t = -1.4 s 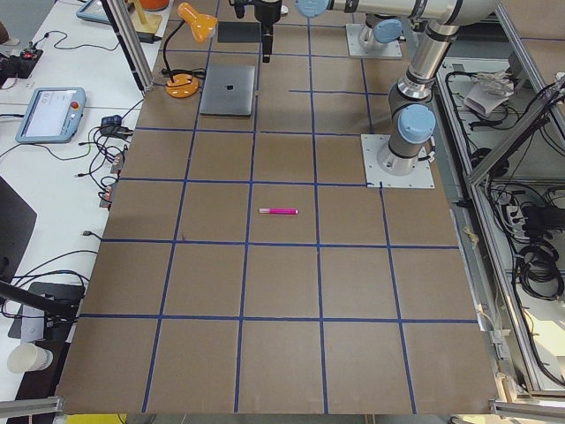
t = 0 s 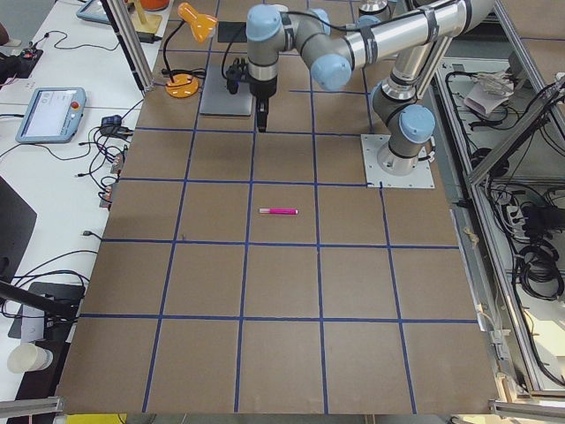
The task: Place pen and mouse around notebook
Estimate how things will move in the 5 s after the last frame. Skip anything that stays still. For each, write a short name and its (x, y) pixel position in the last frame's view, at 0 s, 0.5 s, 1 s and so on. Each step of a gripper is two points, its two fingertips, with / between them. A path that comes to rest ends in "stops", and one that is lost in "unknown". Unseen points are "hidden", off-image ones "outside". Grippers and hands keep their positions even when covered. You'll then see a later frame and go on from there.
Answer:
pink pen: (278, 211) (278, 211) (278, 211) (278, 211) (278, 210) (273, 185) (266, 151) (277, 117) (285, 93) (290, 93) (294, 93)
white computer mouse: (277, 10) (277, 10) (277, 10) (277, 10) (277, 10) (265, 8) (249, 6) (240, 20) (233, 30) stops
right gripper: (262, 132)/(262, 125) (275, 183)/(275, 175) (284, 220)/(284, 211) (283, 218)/(283, 210) (283, 215)/(283, 210) (280, 188)/(278, 183) (275, 150)/(271, 146) (283, 114)/(278, 111) (289, 86)/(284, 85) (290, 82)/(285, 79) (291, 78)/(285, 72)
left gripper: outside outside (278, 9)/(277, 3) (278, 13)/(277, 6) (279, 14)/(277, 7) (268, 13)/(266, 6) (252, 11)/(250, 4) (242, 25)/(241, 17) (236, 34)/(234, 26) outside outside

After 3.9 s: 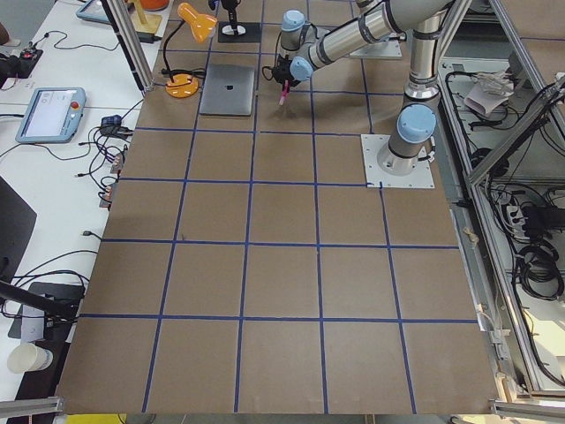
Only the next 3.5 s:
pink pen: (284, 93) (289, 93) (293, 93) stops
right gripper: (289, 87)/(283, 87) (290, 83)/(284, 80) (291, 79)/(285, 74) (291, 75)/(286, 69) (286, 74)/(283, 67) (281, 72)/(280, 66) stops

